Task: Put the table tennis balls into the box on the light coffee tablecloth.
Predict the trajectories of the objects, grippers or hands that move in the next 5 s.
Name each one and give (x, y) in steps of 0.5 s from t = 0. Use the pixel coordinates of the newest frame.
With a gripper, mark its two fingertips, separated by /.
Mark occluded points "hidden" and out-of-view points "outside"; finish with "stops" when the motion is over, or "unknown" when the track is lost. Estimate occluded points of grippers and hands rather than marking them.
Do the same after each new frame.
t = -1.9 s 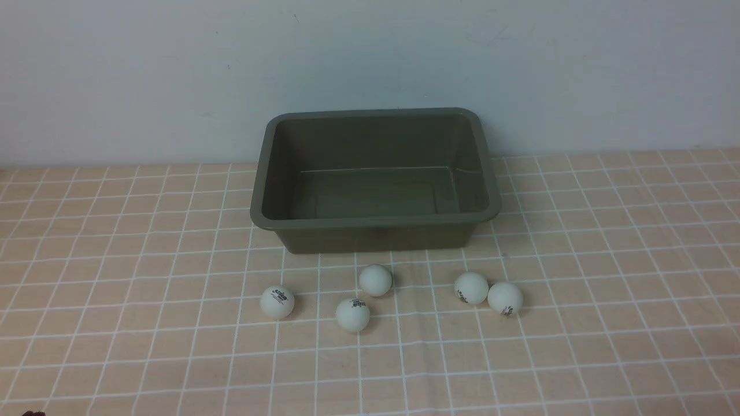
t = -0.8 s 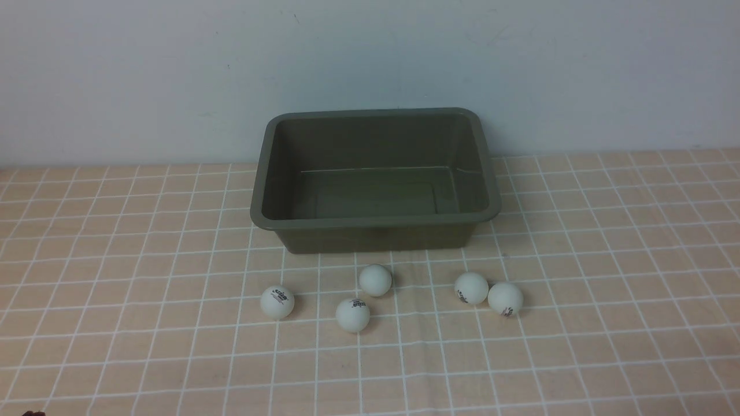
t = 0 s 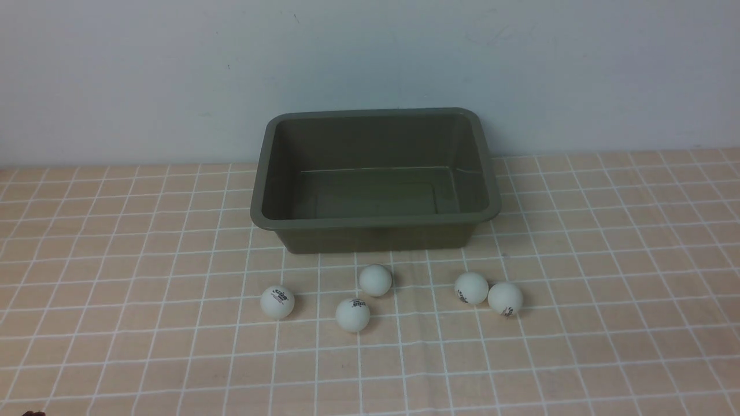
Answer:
white table tennis ball: (277, 303) (277, 303) (277, 303) (277, 303) (277, 303) (277, 303) (277, 303) (277, 303) hidden (296, 287) (326, 195)
robot's left gripper: outside outside (28, 410)/(28, 410) outside outside (107, 265)/(129, 279) (195, 260)/(228, 269) (252, 264)/(278, 274) (270, 285)/(296, 296) (281, 293)/(304, 304) (325, 141)/(346, 156)

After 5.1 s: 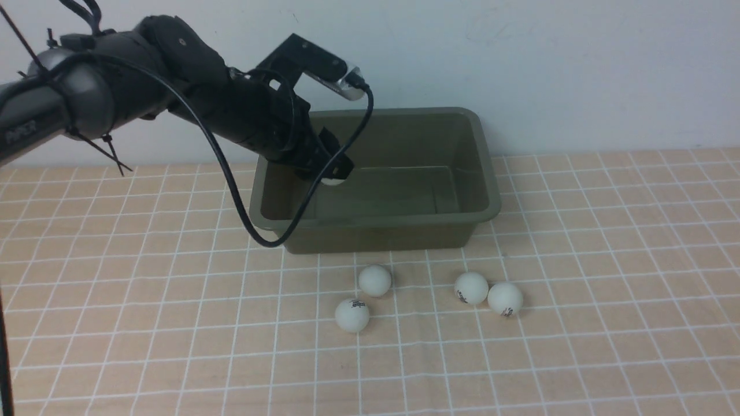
white table tennis ball: (333, 172) (336, 183) (349, 170) stops
white table tennis ball: (353, 314) (353, 314) (353, 314) (353, 314) (353, 314) hidden hidden hidden (379, 208) (381, 200) (387, 176)
robot's left gripper: (328, 155)/(349, 171) (326, 167)/(356, 181) (326, 178)/(329, 179) (301, 350)/(301, 350) (348, 306)/(349, 307) (342, 288)/(372, 309) (341, 296)/(371, 317) (399, 232)/(425, 249) (371, 170)/(396, 187) (347, 159)/(353, 160) (324, 353)/(324, 353)

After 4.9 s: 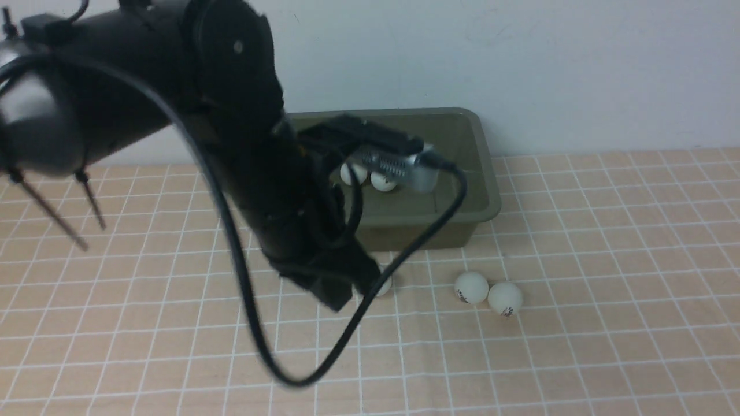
white table tennis ball: (384, 178) (401, 169) (405, 169) (408, 170) (397, 171) (396, 171) (402, 170) stops
white table tennis ball: (375, 280) (375, 280) hidden hidden (375, 280) hidden hidden hidden (388, 219) (313, 208) (309, 188)
robot's left gripper: (340, 298)/(340, 298) (368, 308)/(369, 308) (376, 281)/(414, 292) (377, 284)/(417, 289) (341, 283)/(381, 291) (349, 267)/(387, 272) (364, 278)/(401, 284) (372, 297)/(402, 305) (348, 196)/(378, 207) (298, 155)/(341, 173) (310, 132)/(339, 139)

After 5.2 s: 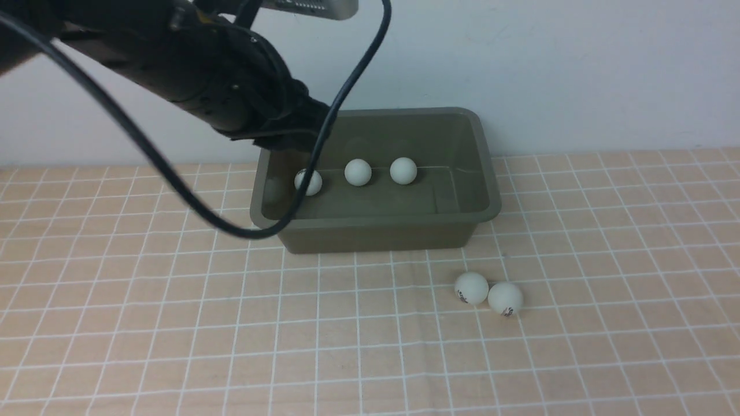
white table tennis ball: (308, 181) (304, 196) (303, 217) (298, 228) hidden hidden hidden hidden hidden hidden hidden
white table tennis ball: (505, 298) (505, 298) (505, 298) (505, 298) (505, 298) (505, 298) hidden (509, 292) (505, 262) (466, 221) hidden
robot's left gripper: (295, 137)/(312, 143) (278, 200)/(278, 200) (256, 243)/(256, 243) (258, 239)/(258, 239) (258, 239)/(258, 239) (258, 239)/(258, 239) (258, 240)/(258, 240) (256, 248)/(256, 248) (256, 252)/(256, 252) (255, 260)/(255, 260) (255, 261)/(255, 261)
robot's right gripper: outside (698, 365)/(699, 365) (632, 239)/(632, 239) (537, 242)/(541, 238) (507, 276)/(531, 256) (507, 295)/(524, 272) (494, 315)/(511, 292) (511, 307)/(526, 291) (508, 221)/(523, 205) (455, 193)/(471, 180) (476, 43)/(510, 25)

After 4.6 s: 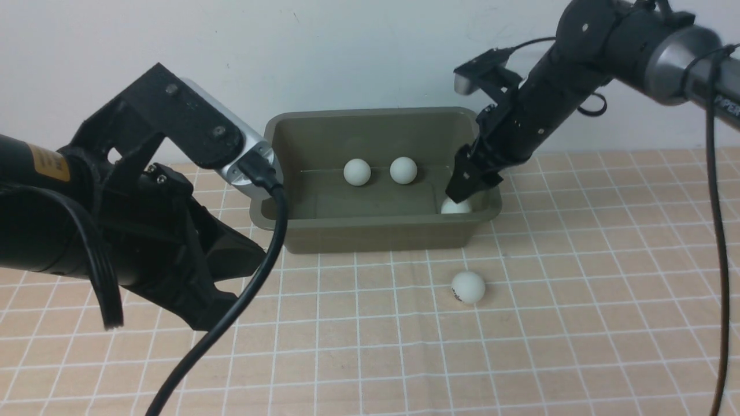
white table tennis ball: (456, 210) hidden hidden (339, 228) stops
white table tennis ball: (467, 287) (467, 287) hidden hidden hidden (443, 276) (436, 261) (459, 256) hidden hidden (461, 255)
robot's left gripper: (255, 261)/(255, 261) (255, 261)/(255, 261) (253, 268)/(253, 268) (253, 268)/(253, 268) (251, 278)/(251, 278) (250, 285)/(250, 285) (250, 286)/(250, 286) (259, 283)/(259, 283) stops
robot's right gripper: (450, 192)/(473, 174) (494, 12)/(526, 1) (524, 182)/(529, 180) (460, 284)/(472, 277) (445, 292)/(478, 273) (443, 304)/(474, 283) (447, 274)/(480, 256) (459, 233)/(496, 218) (460, 239)/(497, 233) (459, 267)/(493, 258) (461, 263)/(493, 255)

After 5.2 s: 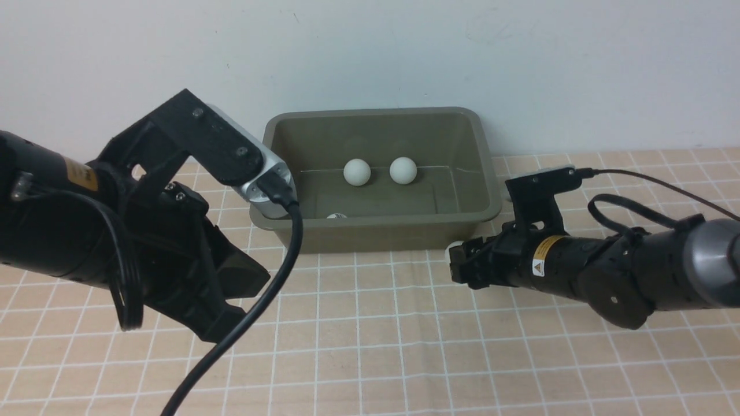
white table tennis ball: (461, 255) (461, 256) (463, 257) (517, 223) (478, 168) (429, 178) (395, 190) (378, 182) (380, 185) stops
robot's left gripper: (259, 283)/(259, 283) (260, 275)/(260, 275) (261, 270)/(261, 270) (261, 269)/(261, 269) (262, 268)/(262, 268) (262, 268)/(262, 268) (262, 268)/(262, 268) (275, 255)/(275, 255) (289, 252)/(289, 252) (294, 250)/(294, 250) (331, 209)/(331, 209)
robot's right gripper: (457, 255)/(489, 247) (451, 261)/(482, 254) (453, 261)/(478, 257) (521, 257)/(549, 243) (463, 162)/(491, 150) (431, 153)/(468, 135) (624, 19)/(653, 8) outside outside outside outside

